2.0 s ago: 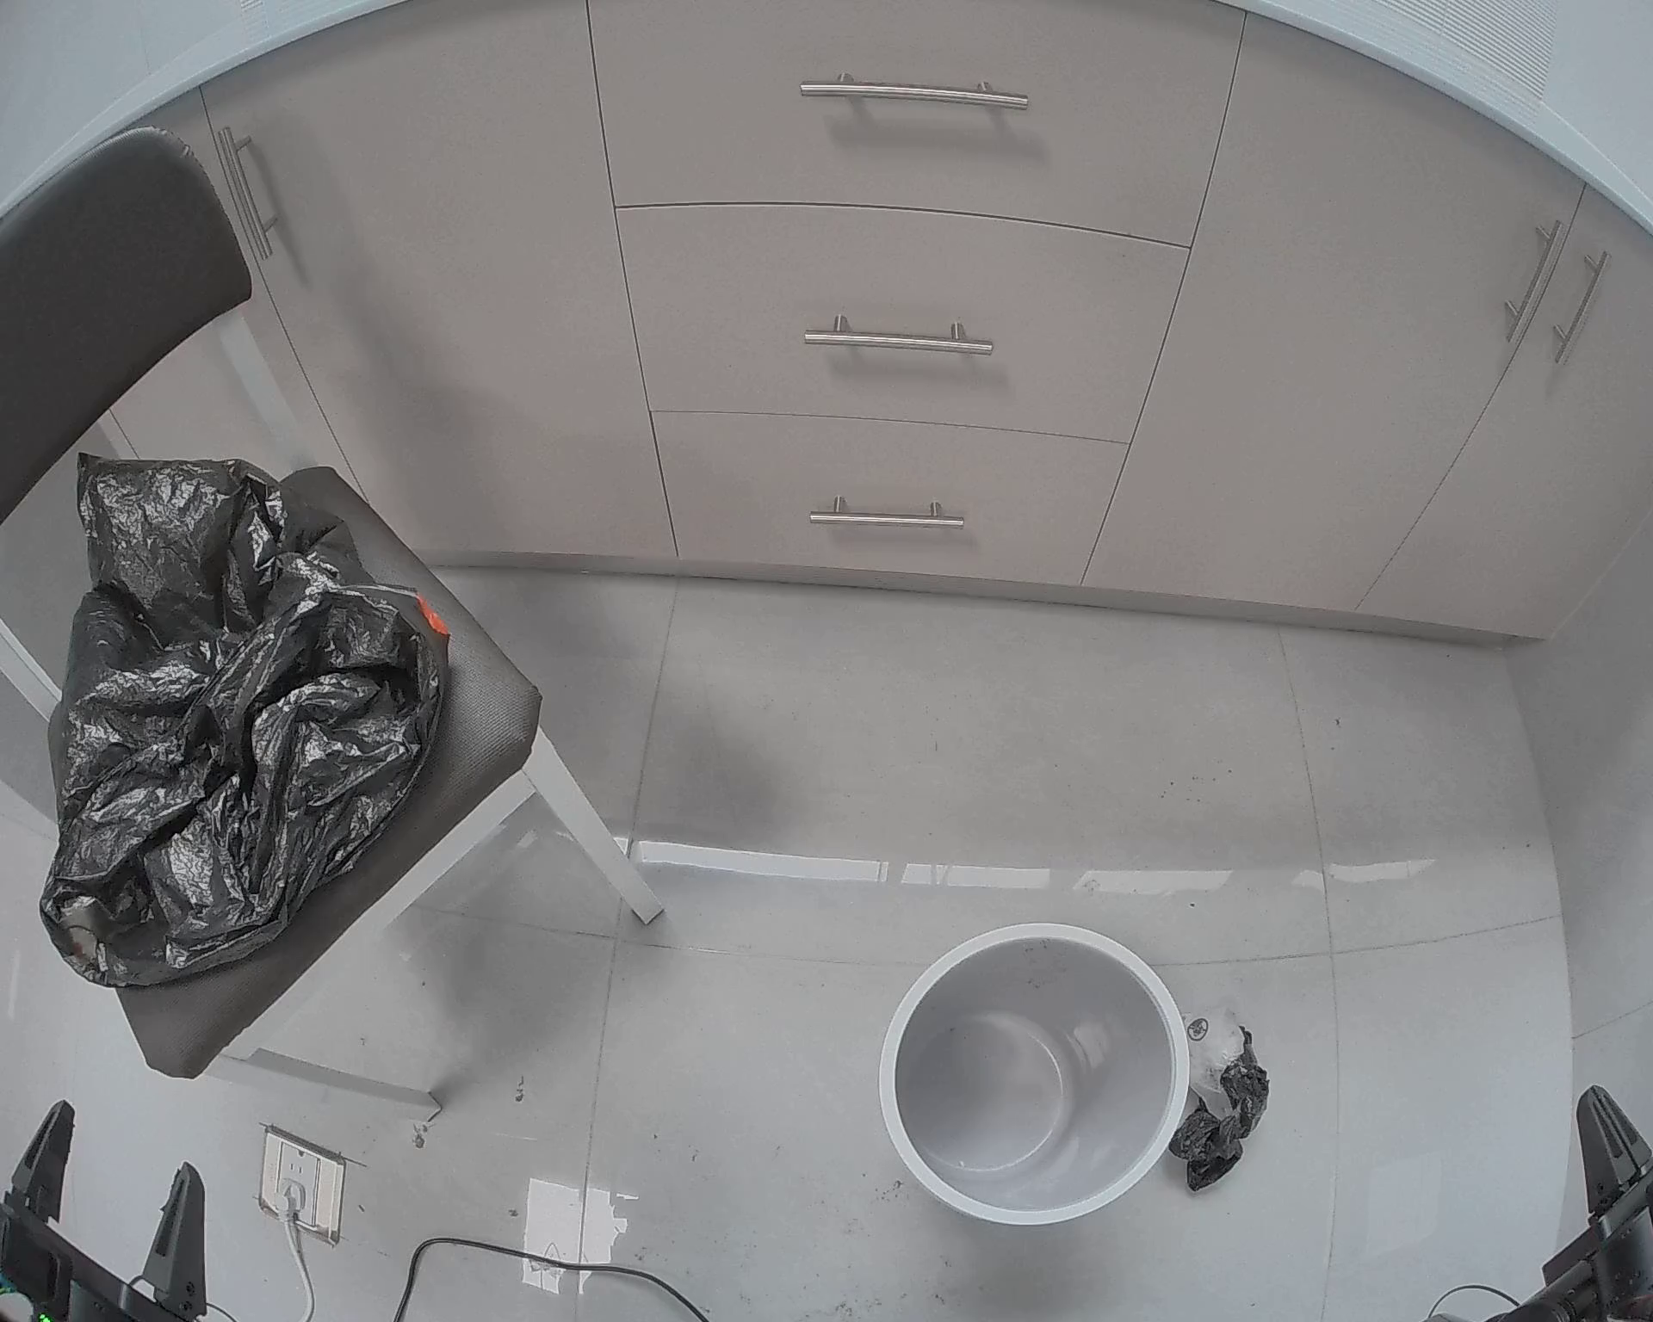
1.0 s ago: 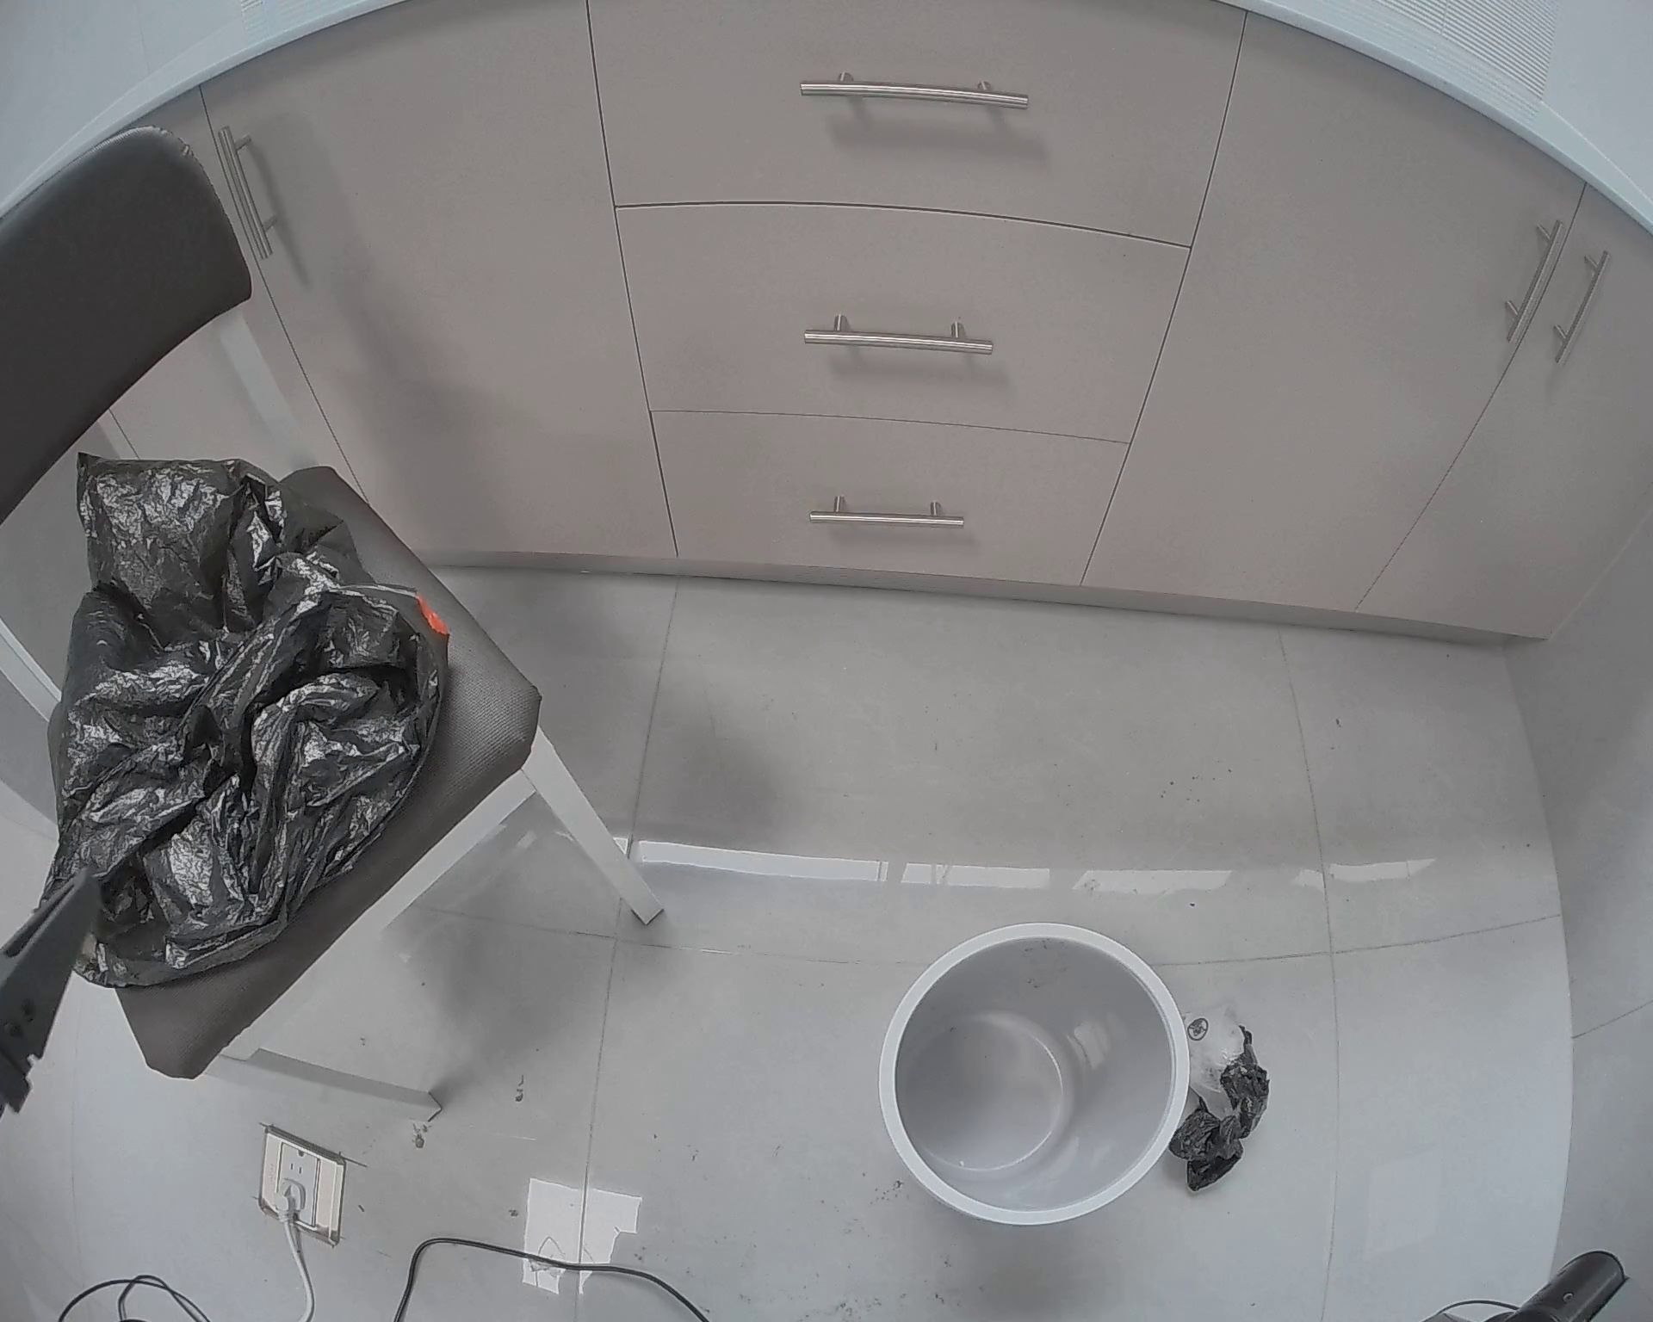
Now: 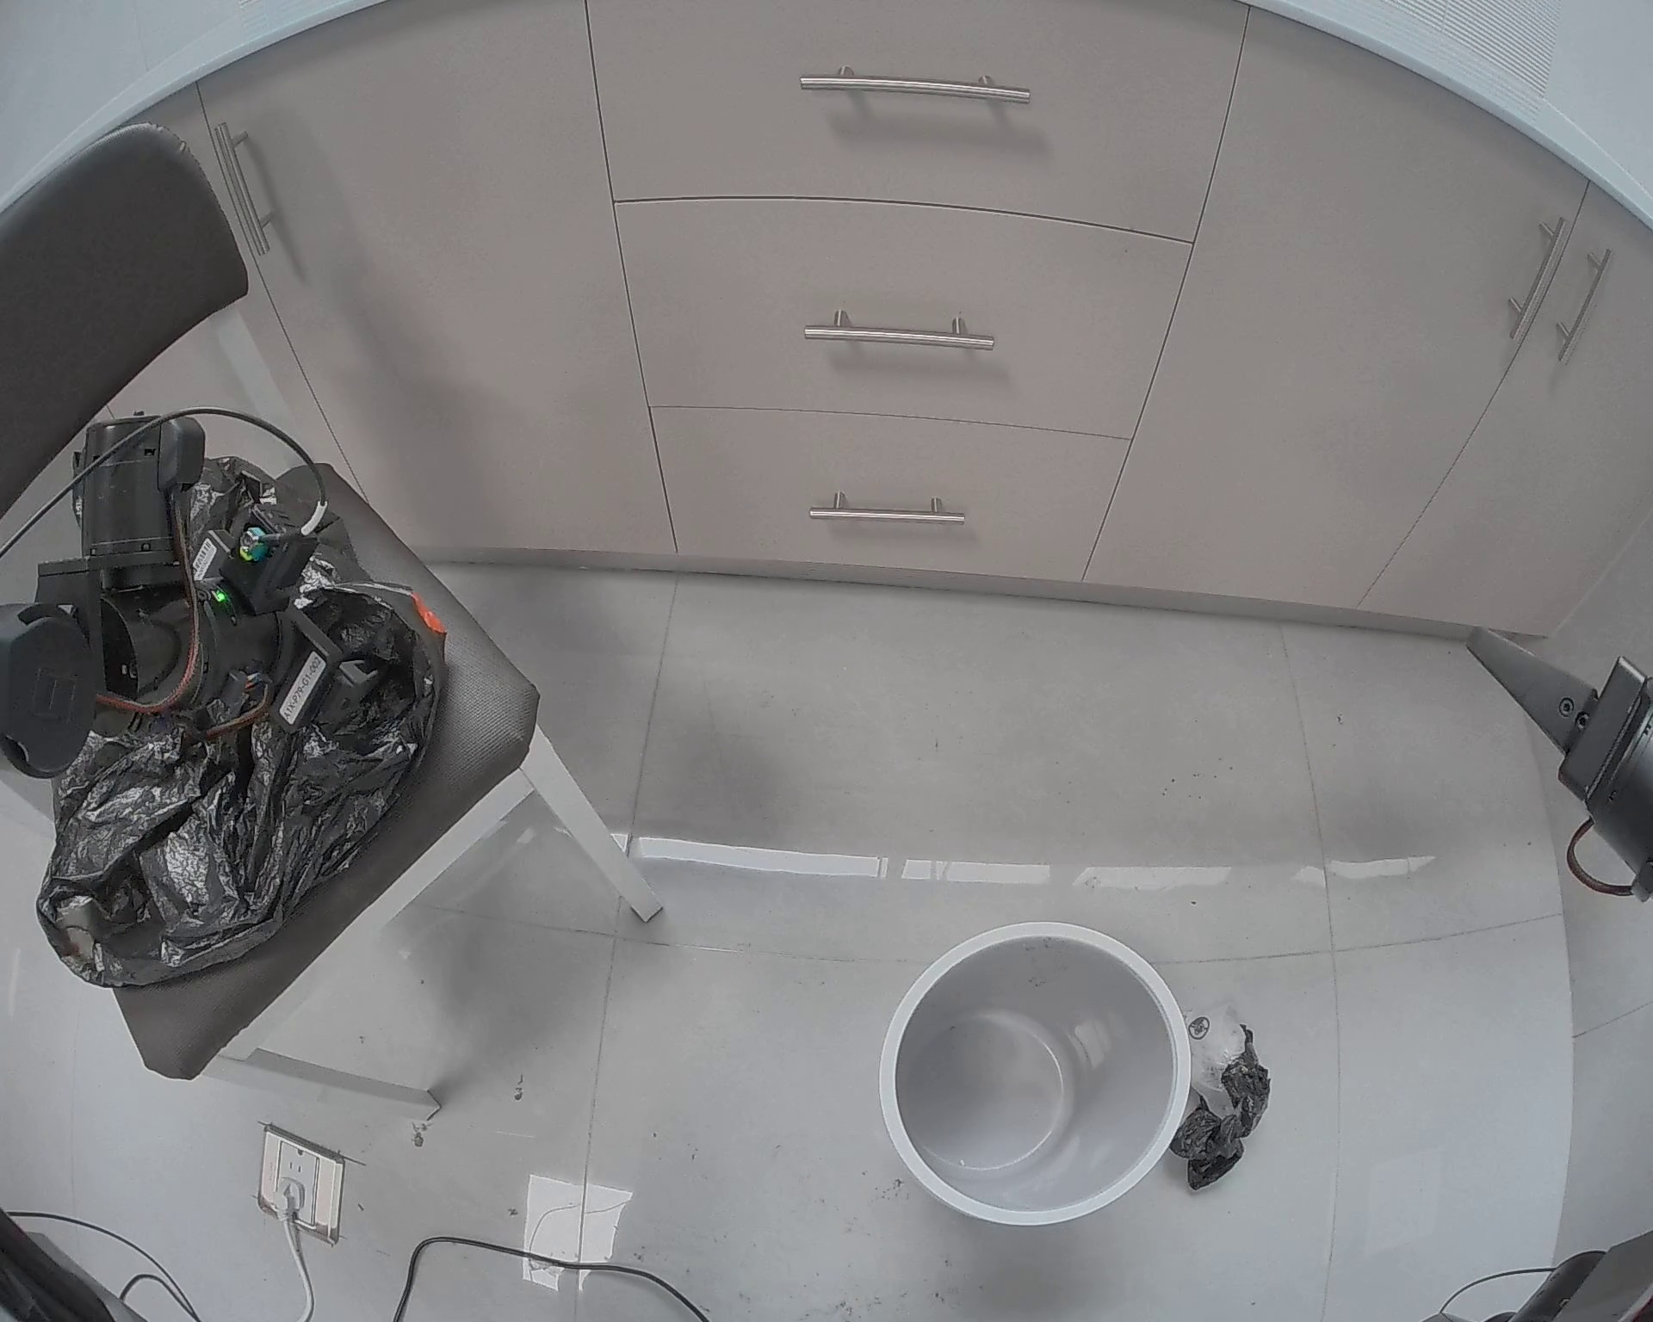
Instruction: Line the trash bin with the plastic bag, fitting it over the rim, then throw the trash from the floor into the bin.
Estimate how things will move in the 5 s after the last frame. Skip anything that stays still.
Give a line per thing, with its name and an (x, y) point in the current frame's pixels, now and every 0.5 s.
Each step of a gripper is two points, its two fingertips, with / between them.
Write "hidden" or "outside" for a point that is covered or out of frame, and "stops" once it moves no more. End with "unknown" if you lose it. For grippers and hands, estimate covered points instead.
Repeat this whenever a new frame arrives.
black plastic trash bag: (232, 720) (217, 723) (251, 697) (400, 666) (573, 710) (744, 759) (774, 749) (784, 750) (858, 754) (932, 759) (1051, 770)
robot's left gripper: (279, 569)/(378, 667) (290, 594)/(344, 643) (345, 560)/(351, 561) (319, 441)/(324, 435) (598, 523)/(604, 517) (773, 559)/(782, 552) (783, 537)/(792, 530) (782, 548)/(791, 541) (782, 564)/(791, 557) (792, 626)/(801, 620) (973, 753)/(984, 750)
robot's right gripper: (1480, 628)/(1482, 631) (1473, 632)/(1475, 635) (1474, 632)/(1475, 635) (1422, 694)/(1424, 696) (1224, 873)/(1228, 871) (1004, 957)/(1022, 948) (859, 1029)/(996, 964) (848, 918)/(992, 875) (922, 867)/(928, 865) (1046, 865)/(1051, 863) (1315, 763)/(1320, 762)

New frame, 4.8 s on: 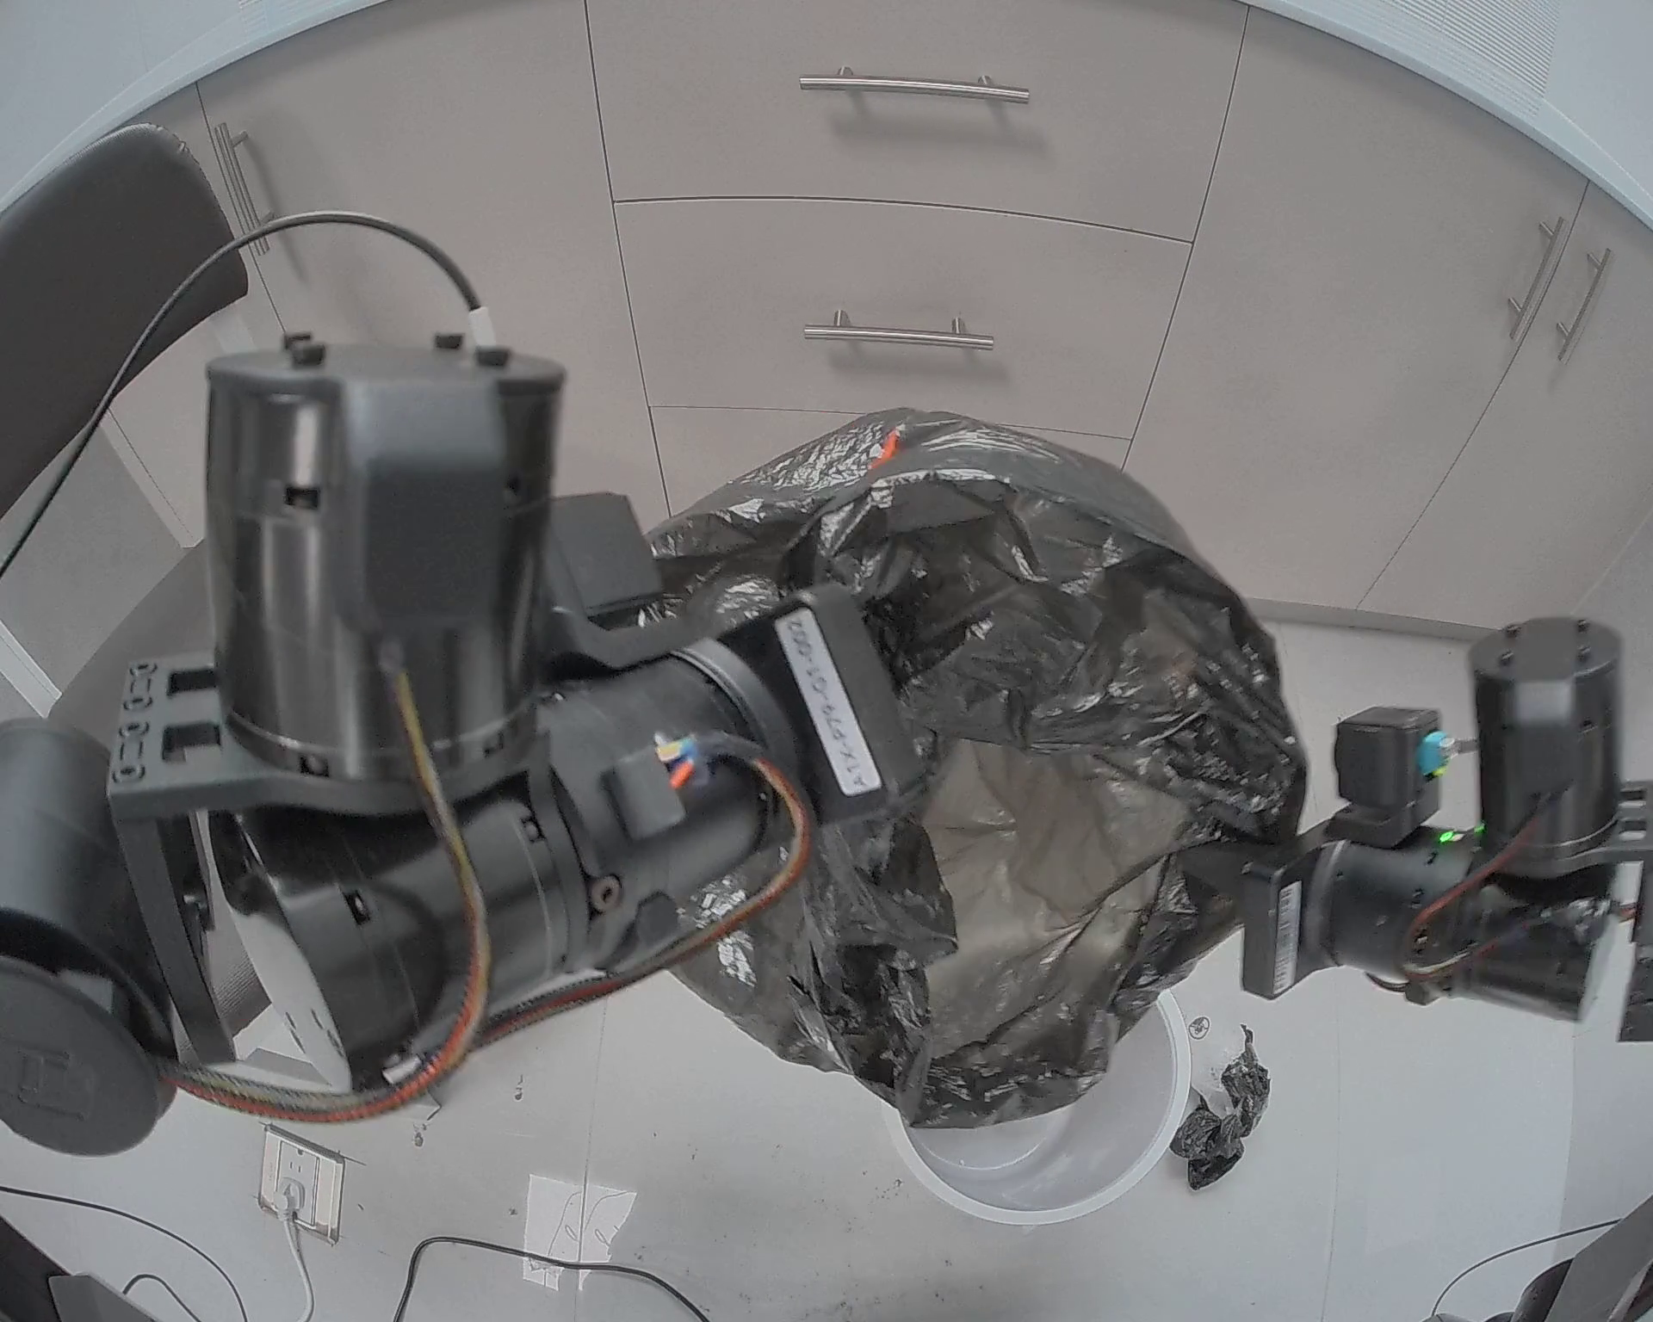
black plastic trash bag: (976, 762) (1164, 783) (1203, 822) (1166, 886) (1107, 952) (1063, 991) (1042, 1005) (1041, 1013) stops
robot's left gripper: (875, 688)/(886, 684) (1056, 830)/(1068, 828) (1065, 903)/(1076, 901) (1032, 967)/(1042, 967) (986, 1034)/(995, 1033) (945, 1044)/(953, 1044) (895, 1056)/(902, 1056) (897, 1061)/(904, 1061) (878, 1058)/(885, 1057) (880, 1070)/(887, 1069) (888, 1071)/(894, 1071)
robot's right gripper: (1189, 840)/(1193, 838) (1422, 736)/(1425, 735) (1429, 782)/(1432, 780) (1354, 908)/(1358, 906) (1247, 991)/(1251, 988) (1203, 1026)/(1207, 1024) (1190, 1030)/(1194, 1028) (1201, 1052)/(1205, 1050) (1212, 1090)/(1216, 1089) (1216, 1085)/(1220, 1083) (1155, 1098)/(1257, 1064)

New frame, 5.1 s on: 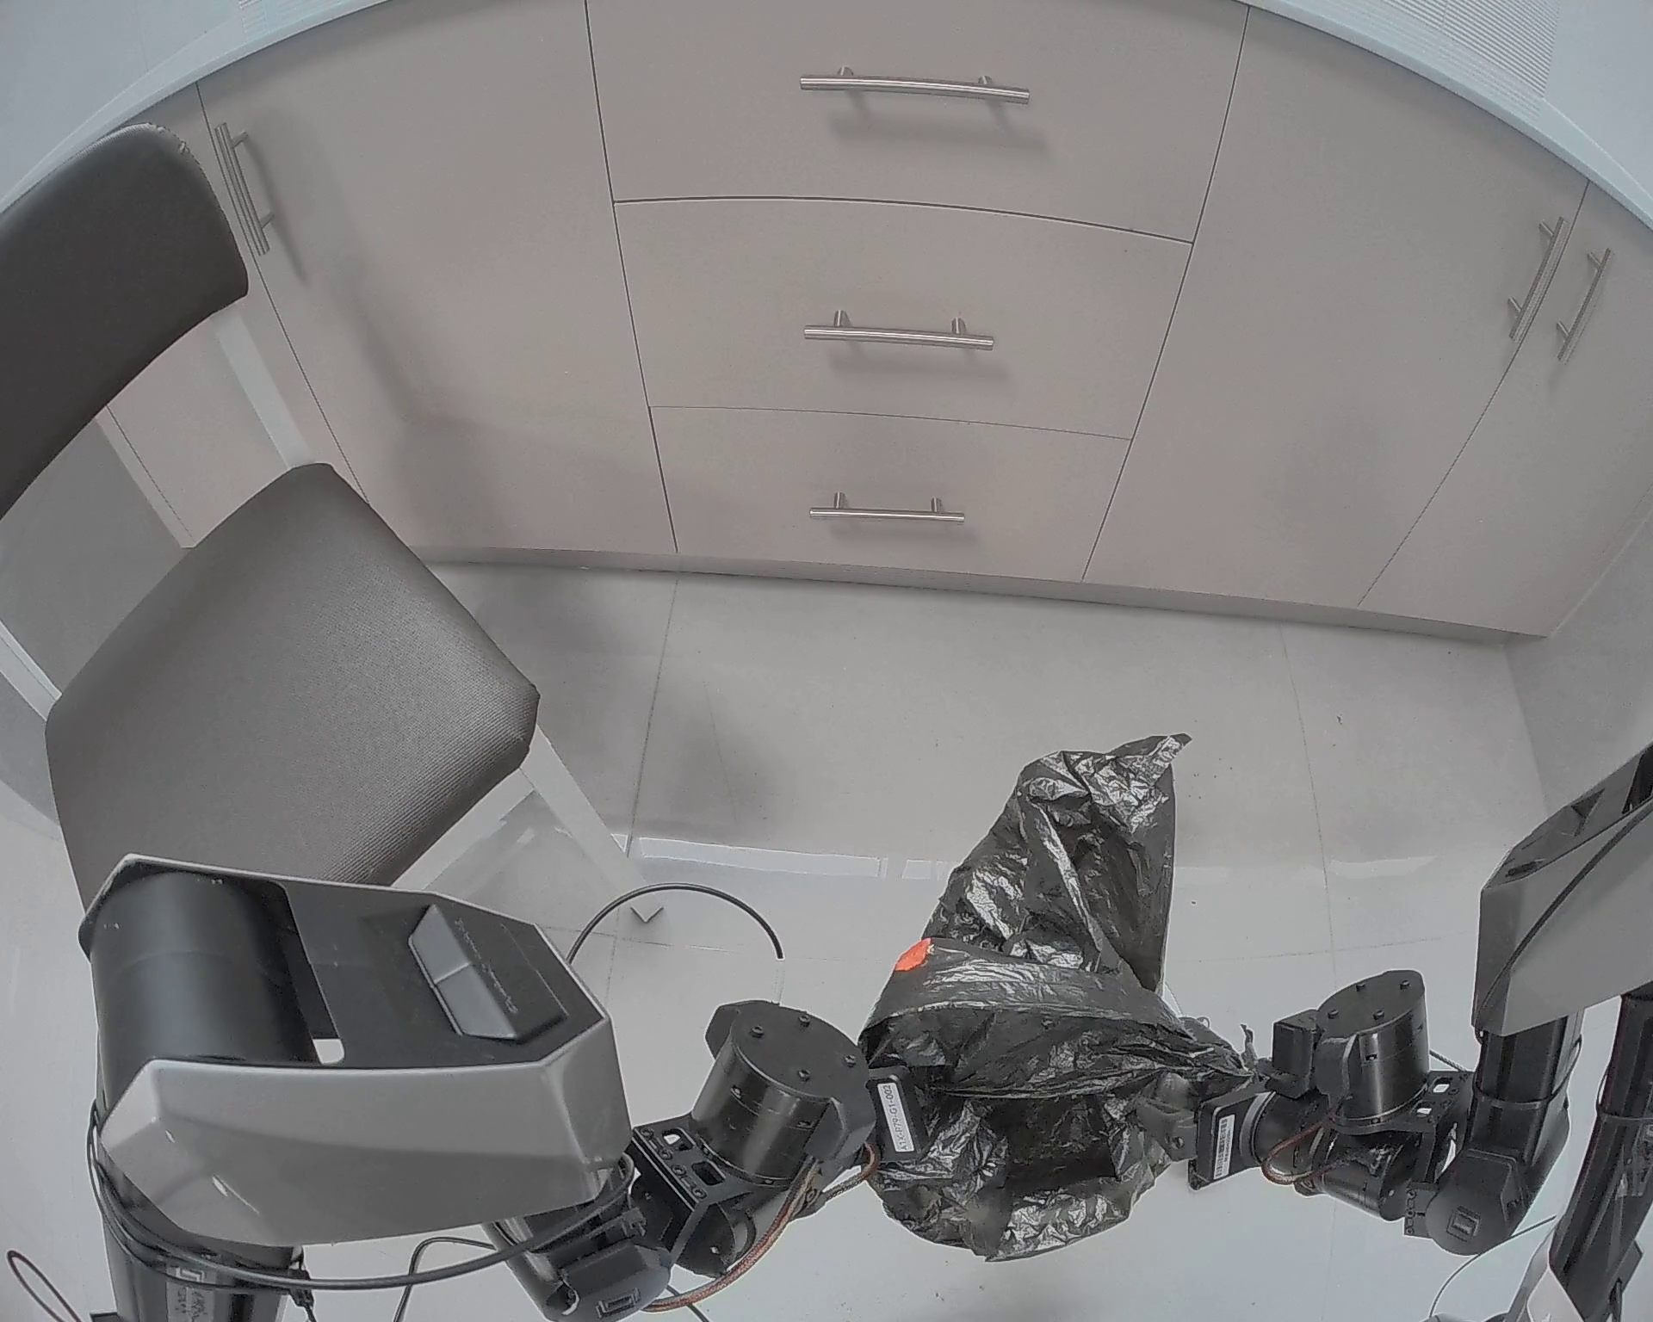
black plastic trash bag: (1046, 1025) (1046, 1025) (1046, 1025) (1046, 1025) (1043, 1028) (1040, 1032) (1032, 1043) (1027, 1066) stops
robot's right gripper: (1149, 1100)/(1263, 1062) (1158, 1078)/(1272, 1033) (1116, 728)/(1238, 735) (1075, 742)/(1196, 752) (1055, 768)/(1173, 780) (1103, 786)/(1109, 787) (1068, 841)/(1073, 842) (1039, 954)/(1044, 955) (1025, 994)/(1030, 994) (1028, 981)/(1032, 981) (1028, 996)/(1033, 995)

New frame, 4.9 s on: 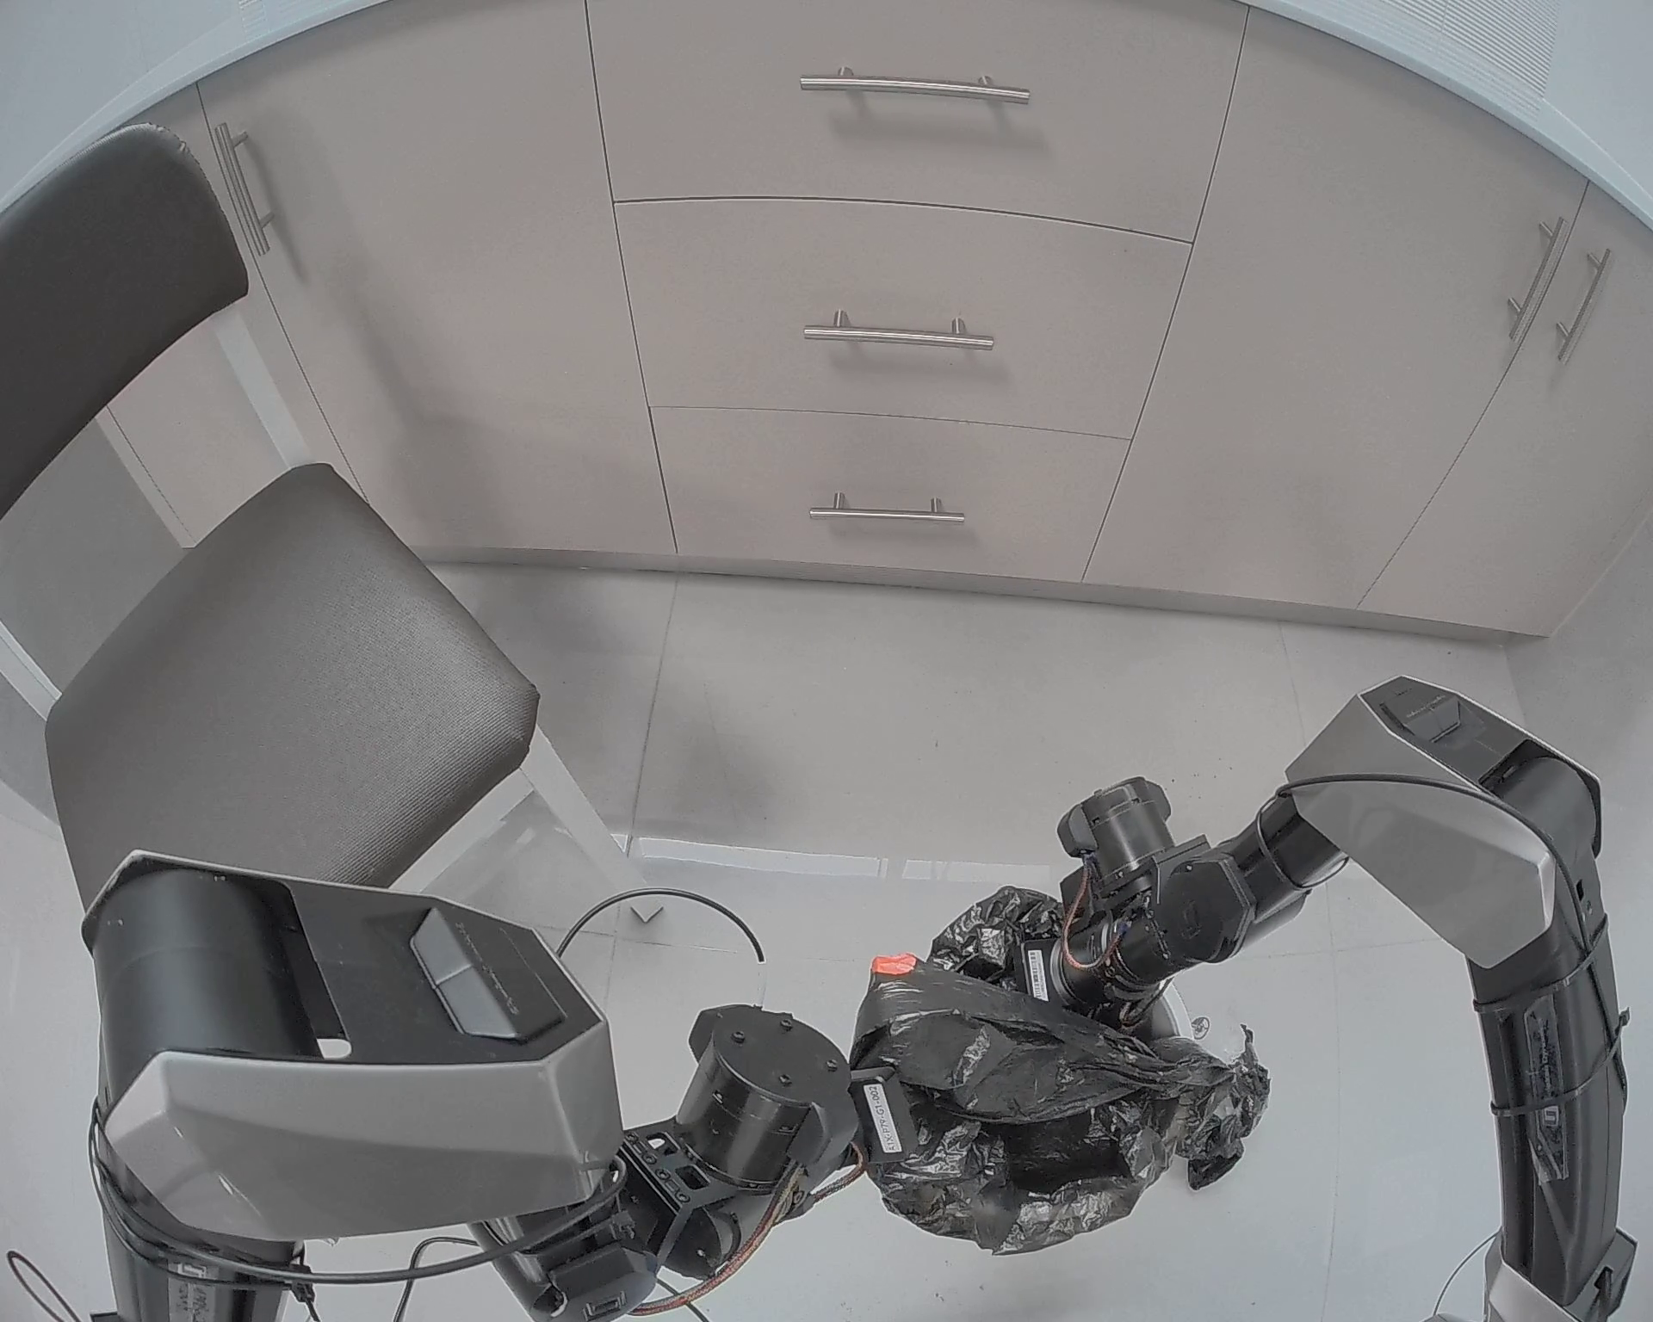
robot's right gripper: (1027, 992)/(1032, 992) (977, 1014)/(1079, 995) (1005, 1001)/(1112, 979) (1023, 957)/(1133, 944) (1002, 887)/(1111, 883) (958, 977)/(1069, 970) (936, 989)/(1042, 983) (950, 953)/(1059, 955) (1049, 962)/(1167, 960) (1094, 1088)/(1219, 1032) (1073, 1076)/(1199, 1025)

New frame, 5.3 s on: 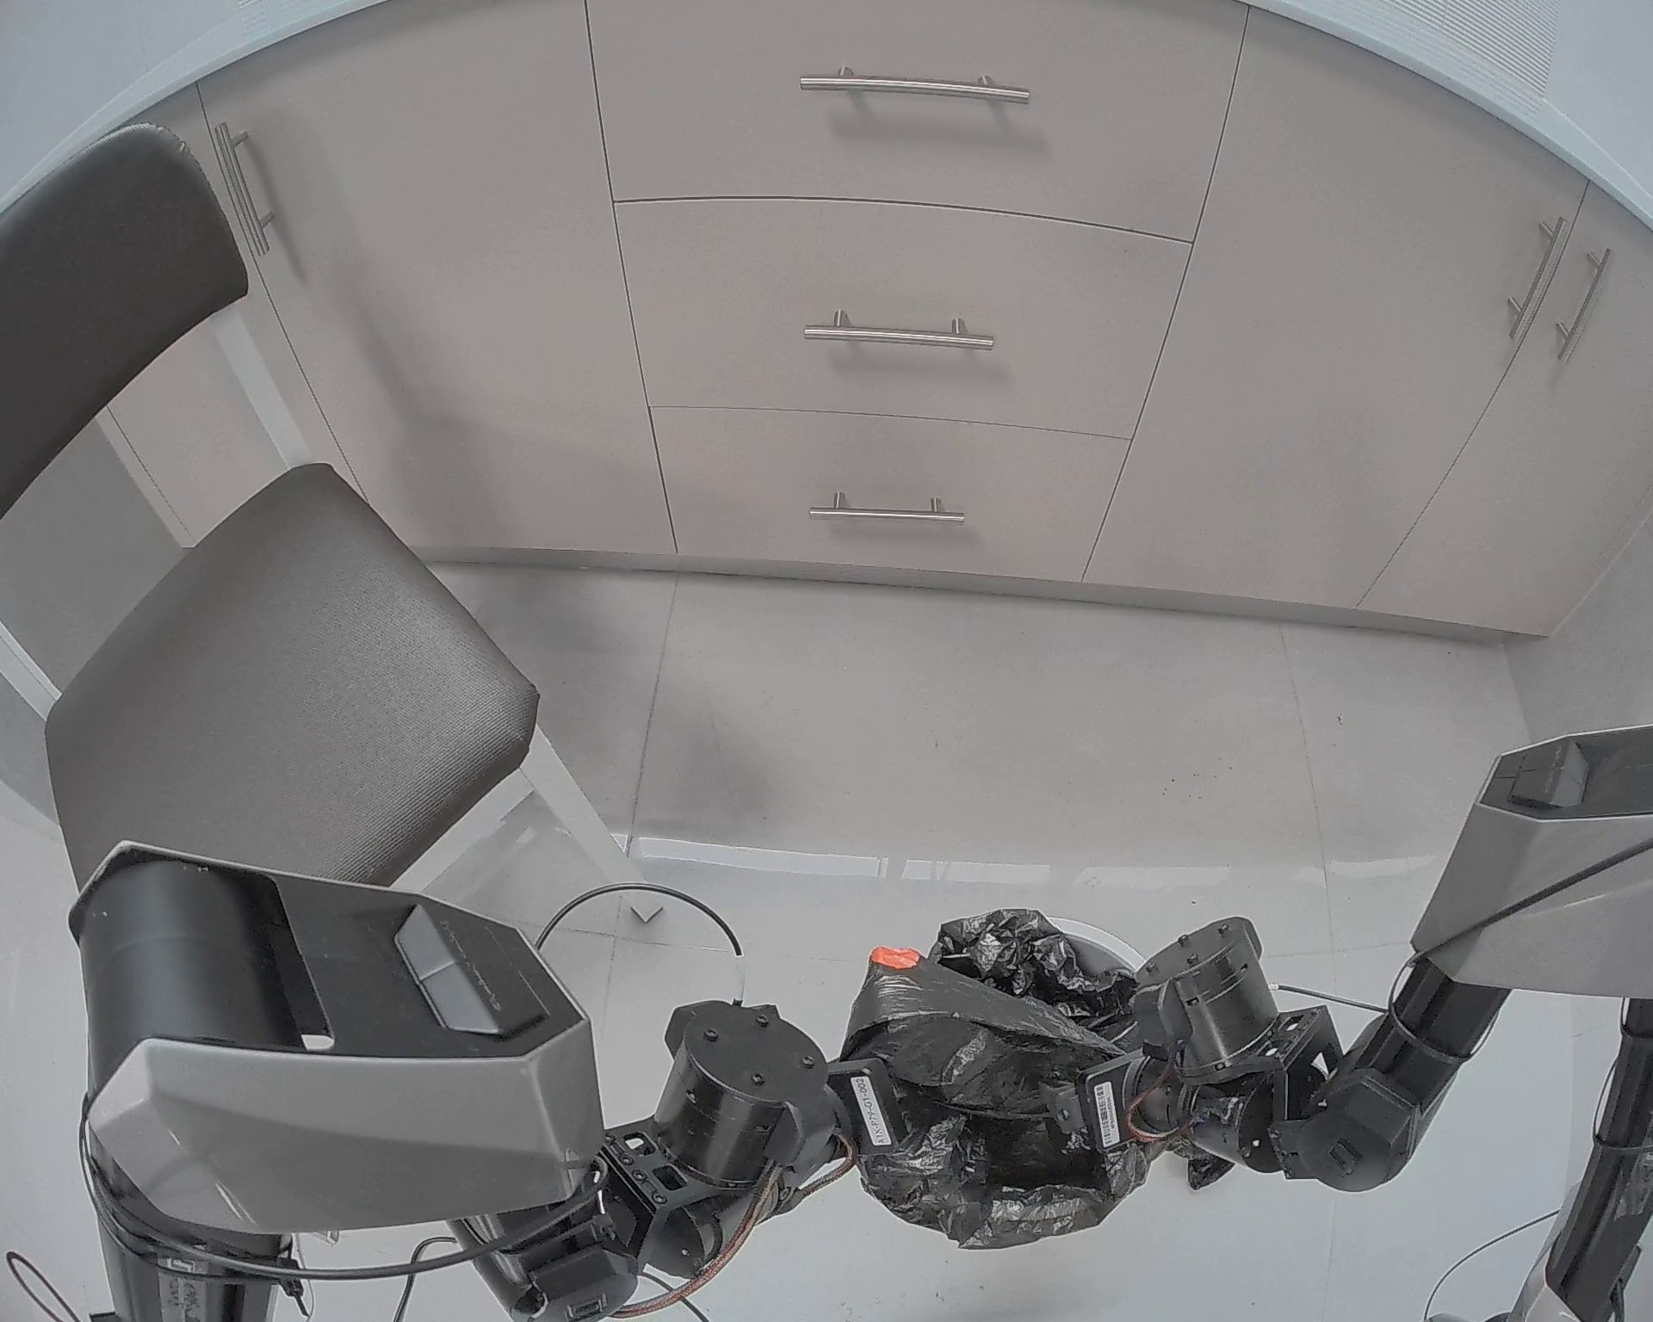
black plastic trash bag: (1015, 1082) (1025, 1074) (1027, 1066) (1028, 1058) (1028, 1056) (1028, 1056) (1030, 1048) stops
robot's left gripper: (870, 1061)/(877, 1060) (877, 1051)/(883, 1050) (889, 1038)/(896, 1038) (869, 1027)/(875, 1027) (878, 1019)/(885, 1020) (793, 1014)/(927, 1028) (768, 992)/(902, 1007) (752, 995)/(883, 1010) (749, 1010)/(878, 1020) (740, 1008)/(867, 1012) (734, 1011)/(861, 1011)
robot's right gripper: (1050, 1076)/(1172, 1029) (1074, 1003)/(1194, 955) (1070, 948)/(1189, 913) (1089, 903)/(1207, 870) (1088, 896)/(1204, 865) (1077, 895)/(1192, 864) (1064, 887)/(1178, 859) (1072, 853)/(1178, 833) (1065, 863)/(1167, 845) (1077, 863)/(1177, 848) (1096, 886)/(1195, 866)

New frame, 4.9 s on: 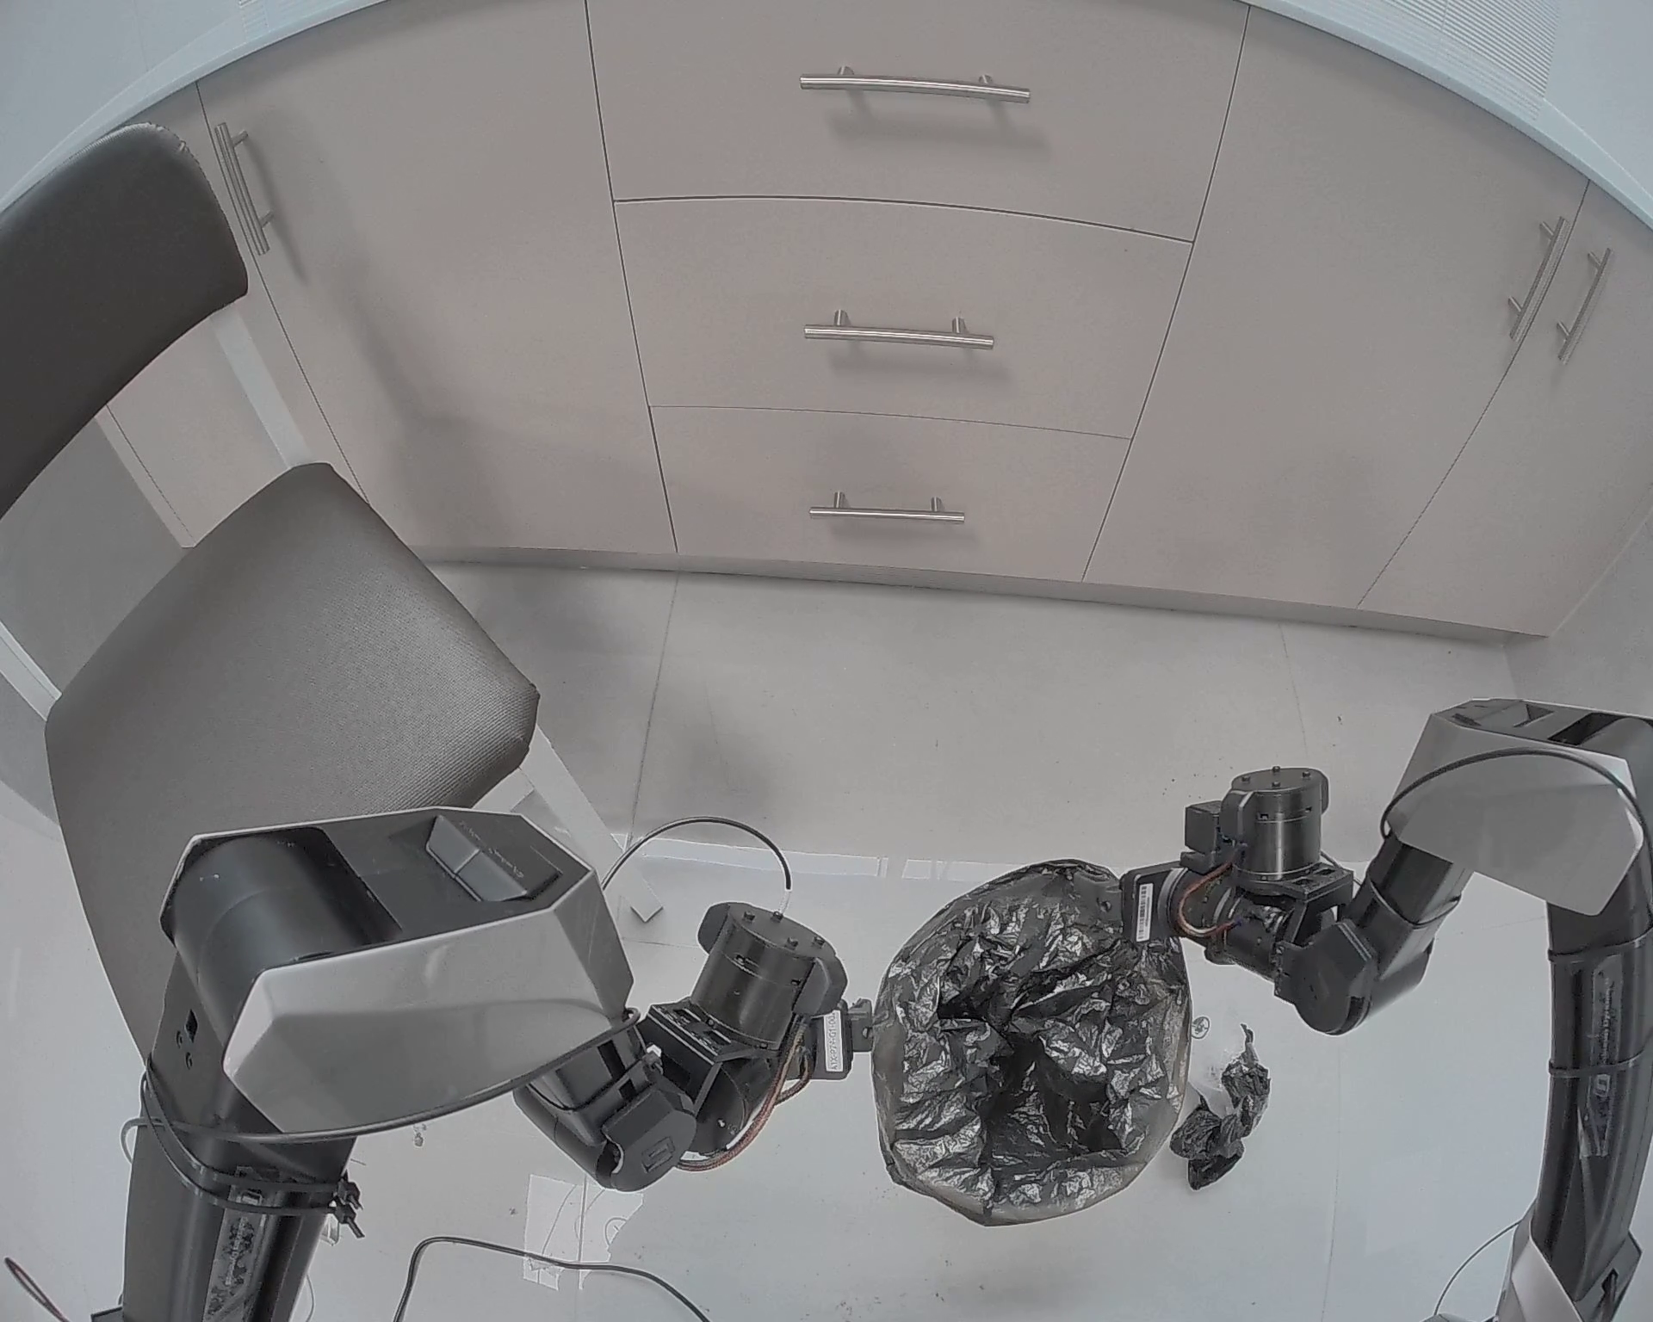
robot's right gripper: (1084, 873)/(1183, 854) (1156, 926)/(1253, 907) (1169, 934)/(1261, 920) (1188, 939)/(1278, 928) (1049, 934)/(1157, 905) (970, 948)/(1080, 914) (969, 999)/(1075, 963) (984, 1010)/(1087, 978) (979, 1003)/(1081, 973) (924, 1052)/(1034, 1009) (933, 1090)/(1041, 1045)

